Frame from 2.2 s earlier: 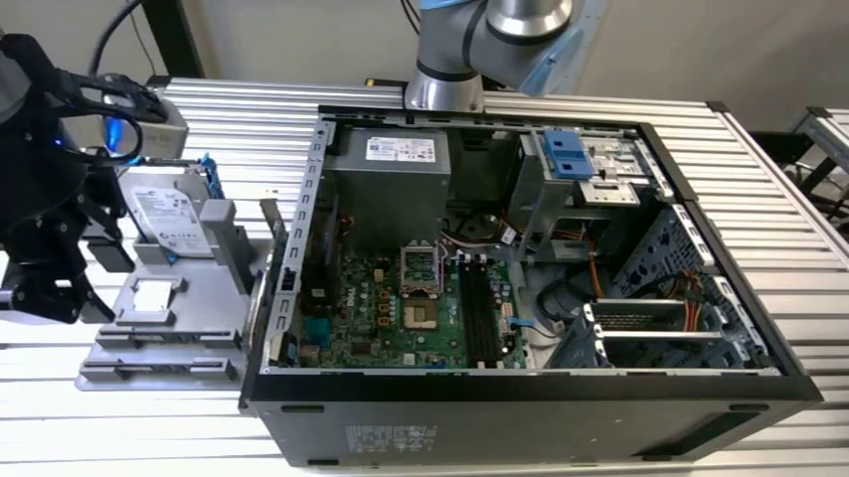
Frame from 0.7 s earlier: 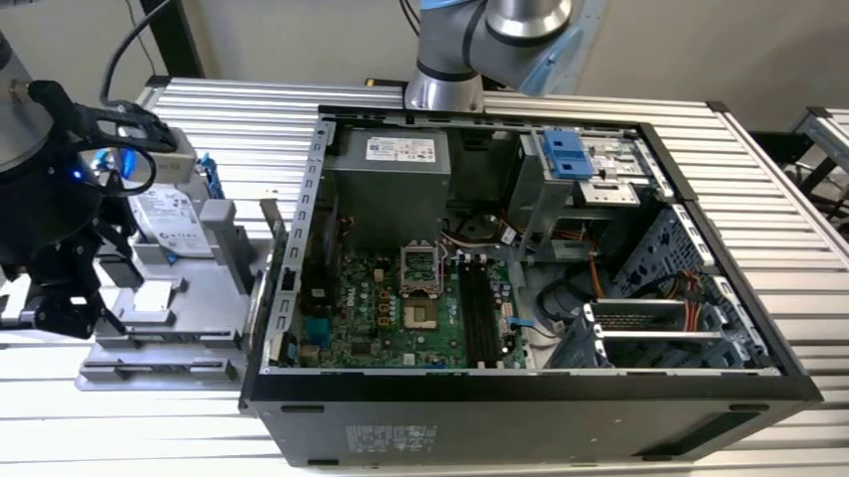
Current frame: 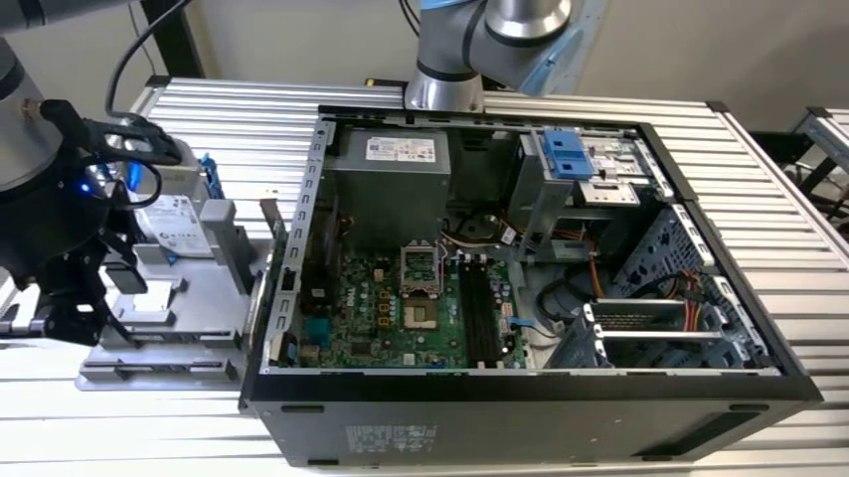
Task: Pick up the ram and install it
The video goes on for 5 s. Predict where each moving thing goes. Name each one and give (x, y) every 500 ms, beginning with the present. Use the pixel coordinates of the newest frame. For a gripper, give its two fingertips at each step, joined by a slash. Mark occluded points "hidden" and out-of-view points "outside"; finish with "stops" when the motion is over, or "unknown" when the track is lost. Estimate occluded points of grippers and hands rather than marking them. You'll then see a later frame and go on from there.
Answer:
gripper: (137, 265)/(103, 353) (139, 271)/(106, 358) (142, 275)/(111, 361) (146, 278)/(116, 363) (150, 280)/(120, 364) (153, 283)/(123, 366) (154, 286)/(124, 368) (155, 289)/(126, 370) (157, 292)/(128, 374) (158, 297)/(129, 378) (159, 301)/(131, 382)

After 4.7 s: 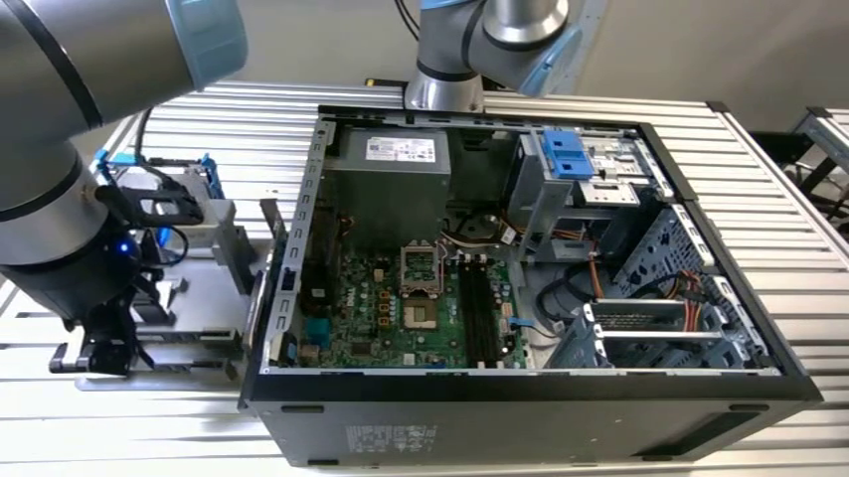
gripper: (158, 298)/(130, 380) (159, 303)/(131, 384) (160, 307)/(132, 388) (162, 310)/(132, 391) (163, 314)/(133, 395) (163, 318)/(133, 400) stops

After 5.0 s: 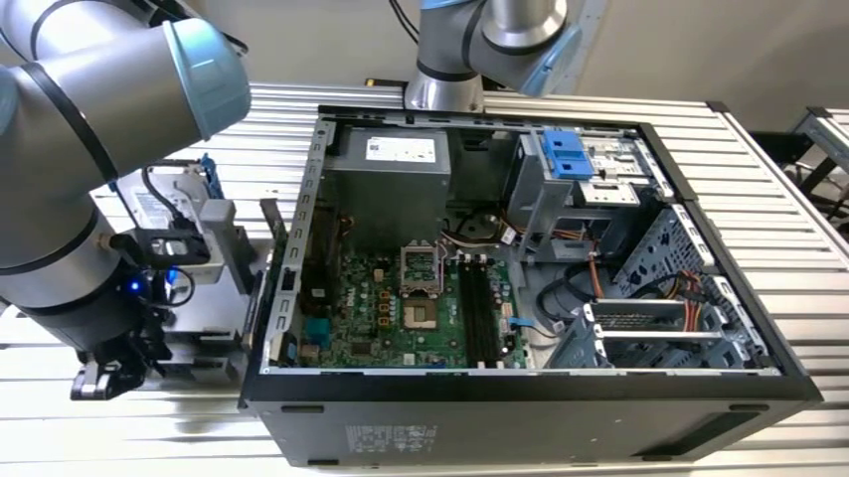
RAM stick: (158, 367) (158, 367) (158, 367) (158, 367) (158, 367) (158, 367) (158, 367) (153, 362) (146, 354) (138, 346) (131, 338)
gripper: (166, 323)/(136, 404) (166, 323)/(137, 403) (166, 322)/(137, 403) (157, 366)/(157, 366) (157, 365)/(157, 365) (157, 365)/(157, 365) (157, 365)/(157, 365) (155, 362)/(155, 362) (148, 354)/(148, 354) (143, 348)/(143, 348) (135, 339)/(135, 339)

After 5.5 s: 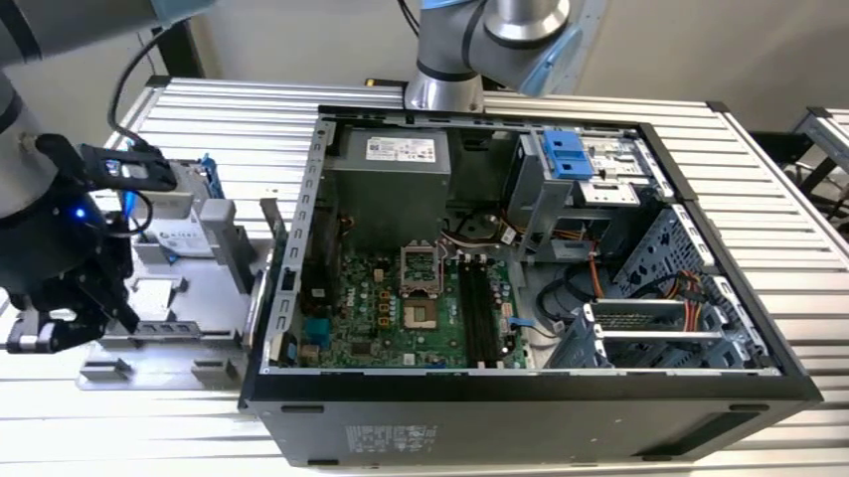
RAM stick: (123, 330) (112, 316) (101, 302) (88, 286) (85, 277) (98, 276) (111, 276) (123, 276) (129, 271) (133, 266) (136, 261)
gripper: (125, 327)/(125, 327) (114, 314)/(114, 314) (102, 299)/(102, 299) (88, 284)/(88, 284) (79, 273)/(79, 273) (83, 273)/(83, 273) (109, 273)/(109, 273) (129, 272)/(129, 272) (124, 261)/(124, 261) (118, 253)/(118, 253) (128, 253)/(128, 253)

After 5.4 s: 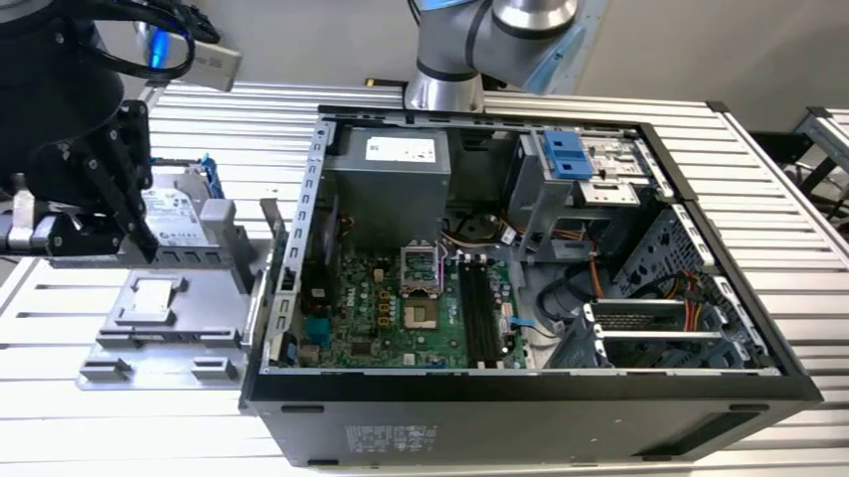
RAM stick: (139, 257) (167, 257) (194, 258) (222, 258) (250, 258) (279, 258) (306, 258) (328, 258) (347, 258) (362, 258) (382, 258)
gripper: (147, 253)/(147, 253) (171, 254)/(171, 254) (198, 254)/(198, 254) (226, 254)/(226, 254) (256, 254)/(256, 254) (285, 255)/(285, 255) (314, 255)/(314, 255) (334, 255)/(334, 255) (350, 255)/(350, 255) (366, 255)/(366, 255) (390, 256)/(390, 256)

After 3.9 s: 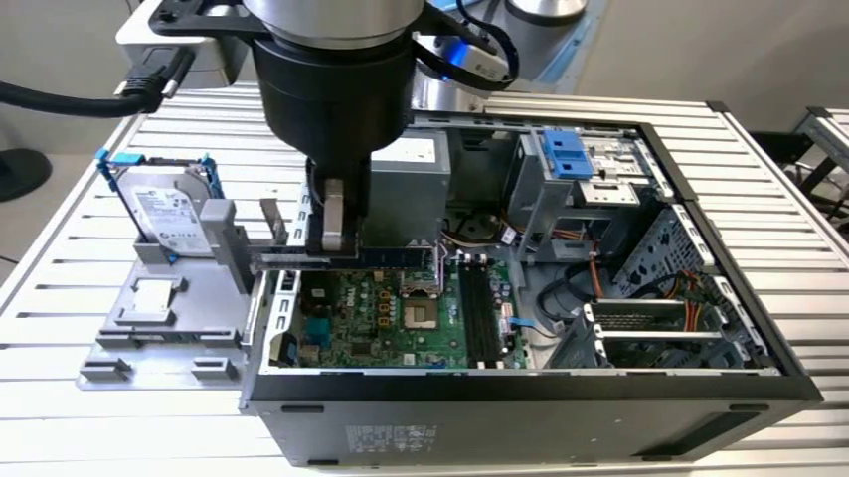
RAM stick: (344, 258) (359, 258) (378, 258) (404, 258) (432, 258) (462, 258) (490, 258) (516, 258) (535, 258) (550, 256) (549, 247)
gripper: (347, 255)/(347, 255) (362, 255)/(362, 255) (385, 256)/(385, 256) (411, 256)/(411, 256) (438, 256)/(438, 256) (465, 256)/(465, 256) (492, 256)/(492, 256) (517, 257)/(517, 257) (542, 257)/(542, 257) (552, 257)/(552, 257) (552, 256)/(552, 256)

